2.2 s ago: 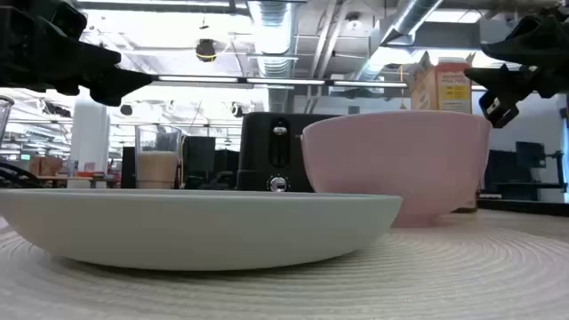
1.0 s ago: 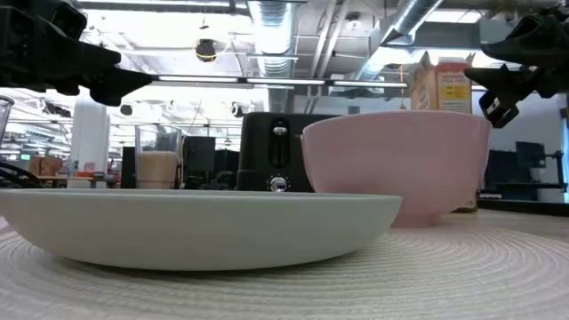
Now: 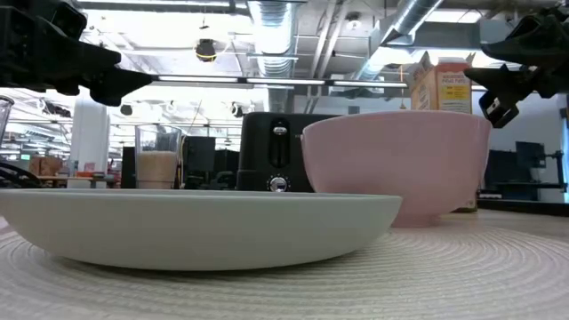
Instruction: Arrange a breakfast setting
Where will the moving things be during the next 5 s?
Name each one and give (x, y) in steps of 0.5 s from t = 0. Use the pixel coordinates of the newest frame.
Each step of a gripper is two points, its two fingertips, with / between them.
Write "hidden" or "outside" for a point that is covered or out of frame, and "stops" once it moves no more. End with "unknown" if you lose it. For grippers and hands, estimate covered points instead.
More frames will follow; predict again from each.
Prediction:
robot's left gripper: (150, 80)/(121, 63) (153, 83)/(131, 63) (156, 61)/(150, 45) (173, 37)/(184, 25) (213, 52)/(234, 41) (252, 65)/(276, 53) (275, 82)/(300, 74) (276, 108)/(301, 100) (279, 125)/(303, 115) (278, 129)/(302, 120) (279, 129)/(303, 122)

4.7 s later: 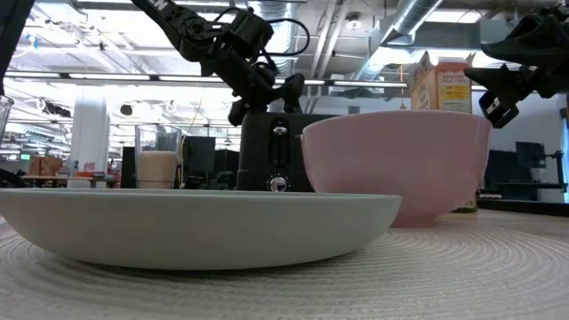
toasted bagel half: hidden hidden hidden hidden hidden hidden hidden (291, 118) (287, 95) (274, 76) (250, 49)
robot's left gripper: (278, 130)/(302, 122) (278, 129)/(302, 122) (279, 128)/(301, 121) (286, 126)/(298, 121) (287, 127)/(296, 123) (291, 125)/(291, 125) (291, 124)/(291, 124) (297, 98)/(297, 98) (298, 79)/(298, 79) (293, 56)/(293, 56) (277, 29)/(277, 29)

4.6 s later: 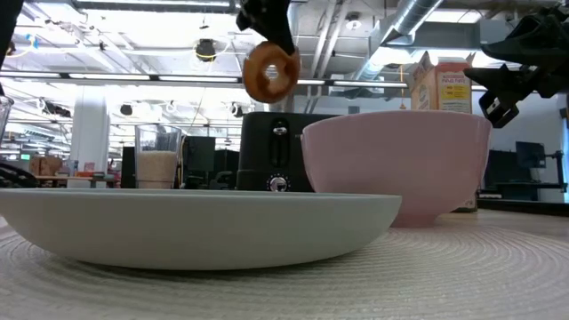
toasted bagel half: (271, 72) (245, 43) (218, 14) (209, 20) (212, 50) (216, 80) (221, 100) (229, 114) (223, 133) (215, 159) (214, 178)
robot's left gripper: (290, 53)/(290, 53) (273, 20)/(273, 20) outside outside outside (212, 29)/(211, 29) (208, 63)/(207, 63) (227, 77)/(226, 77) (229, 105)/(228, 106) (223, 127)/(219, 130) (218, 136)/(205, 143)

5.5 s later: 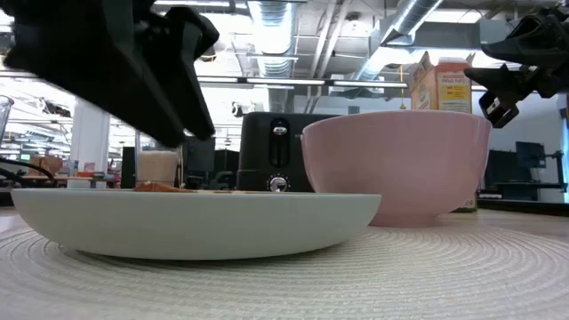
robot's left gripper: (208, 136)/(184, 145) (85, 102)/(48, 90) outside outside outside outside outside outside outside outside outside

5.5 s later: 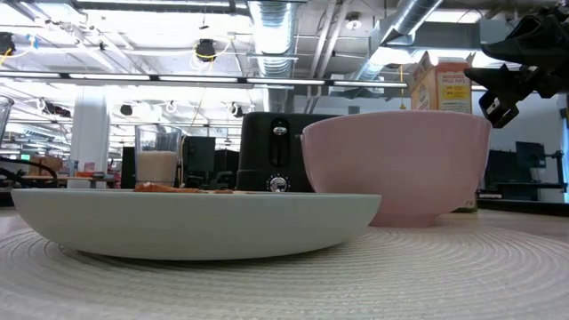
red bell pepper: hidden hidden hidden hidden (115, 1) (155, 6) (174, 36) (160, 101) (145, 129) (142, 133) (175, 145)
robot's left gripper: outside outside outside outside (122, 9)/outside (184, 5)/outside (207, 47)/outside (202, 121)/(179, 45) (189, 152)/(167, 85) (187, 165)/(168, 87) (180, 163)/(159, 61)

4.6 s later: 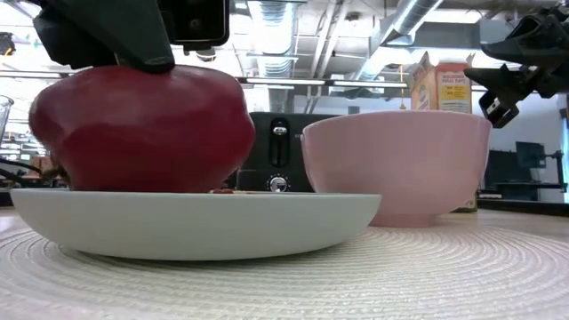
red bell pepper: (141, 134) (190, 148) (249, 159) (241, 160) stops
robot's left gripper: (183, 165)/(163, 83) (178, 166)/(155, 59) (174, 98)/outside outside outside outside outside (53, 0)/outside (42, 30)/outside (77, 82)/outside (73, 83)/outside

